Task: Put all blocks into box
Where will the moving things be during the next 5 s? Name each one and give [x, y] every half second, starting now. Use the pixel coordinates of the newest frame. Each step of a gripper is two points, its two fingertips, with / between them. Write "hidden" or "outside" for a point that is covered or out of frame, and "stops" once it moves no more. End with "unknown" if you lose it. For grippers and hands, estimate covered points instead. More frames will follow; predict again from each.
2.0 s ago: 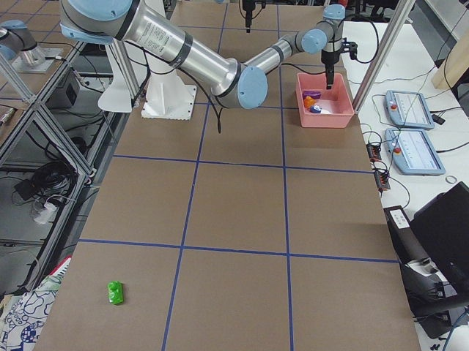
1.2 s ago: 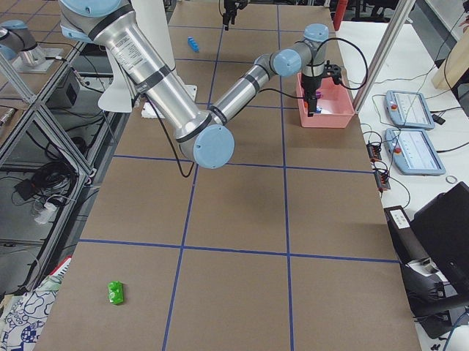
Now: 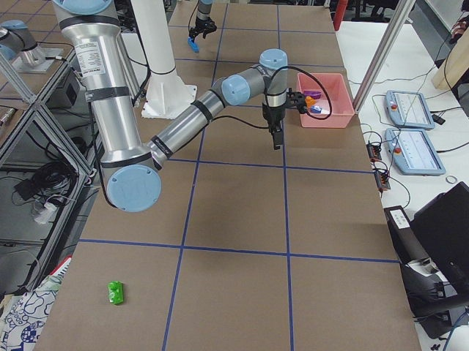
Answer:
long blue block: [193, 45] [193, 45] [192, 45] [192, 46] [198, 44] [213, 39] [231, 37] [263, 42] [293, 48] [304, 65] [316, 81]
robot's left gripper: [203, 40]/[193, 43] [199, 41]/[189, 44] [196, 42]/[187, 46] [195, 44]/[188, 46] [196, 44]/[192, 45] [206, 42]/[204, 43] [229, 36]/[228, 36] [260, 36]/[261, 37] [294, 47]/[296, 49] [318, 62]/[321, 64] [319, 68]/[321, 70]
robot's right gripper: [272, 133]/[277, 149] [269, 136]/[274, 152] [268, 137]/[273, 153] [268, 137]/[272, 153] [268, 137]/[273, 153] [267, 137]/[272, 153] [262, 142]/[268, 159] [255, 153]/[262, 171] [245, 168]/[253, 187] [237, 181]/[246, 202] [225, 196]/[232, 218]

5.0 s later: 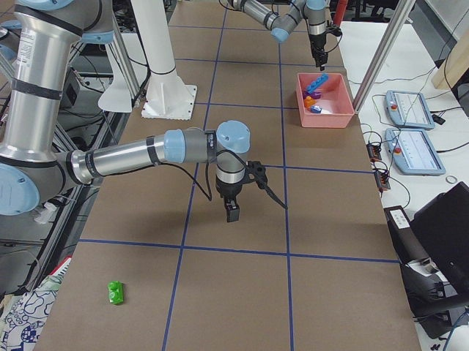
robot's left gripper: [318, 68]/[321, 71] [307, 58]/[311, 65] [291, 32]/[289, 37] [283, 11]/[277, 16] [276, 1]/[269, 6] stops
robot's right gripper: [224, 197]/[231, 220] [212, 214]/[216, 239] [196, 232]/[197, 257] [181, 238]/[179, 264] [156, 253]/[150, 280] [130, 264]/[116, 290] [119, 274]/[100, 298] [127, 278]/[108, 302] stops

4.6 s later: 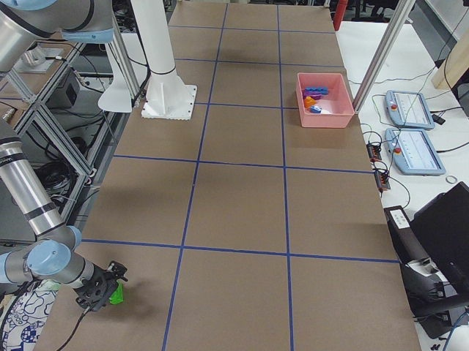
green block: [116, 292] [118, 293] [121, 293] [127, 293] [168, 275] [210, 257] [251, 238] [297, 181] [318, 137] [324, 110] [326, 93]
robot's right gripper: [126, 281]/[106, 304] [126, 281]/[108, 303] [124, 288]/[117, 297] [130, 289]/[124, 297] [152, 280]/[148, 289] [195, 260]/[194, 269] [254, 233]/[254, 241] [304, 177]/[305, 184] [325, 131]/[327, 136] [331, 99]/[332, 103] [331, 86]/[332, 90]

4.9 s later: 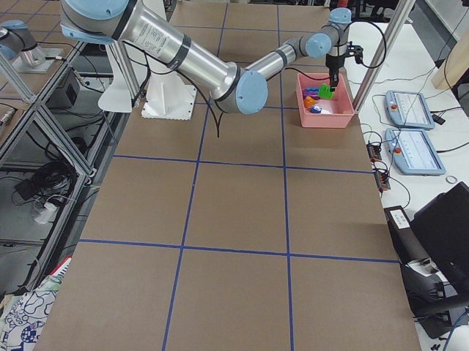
green block: [326, 91] [325, 99] [324, 105] hidden hidden hidden hidden [326, 105] stops
robot's left gripper: outside/[265, 3] outside/[265, 3] outside/[265, 3] outside/[260, 4] outside/[260, 4] outside/[262, 2] outside outside outside stops
robot's right gripper: [331, 87]/[332, 91] [328, 85]/[328, 89] [329, 79]/[331, 90] [333, 85]/[337, 96] [323, 131]/[331, 147] [292, 171]/[299, 190] [255, 206]/[259, 229] [235, 221]/[238, 246] [239, 218]/[244, 242] [247, 213]/[253, 237] [251, 209]/[258, 233]

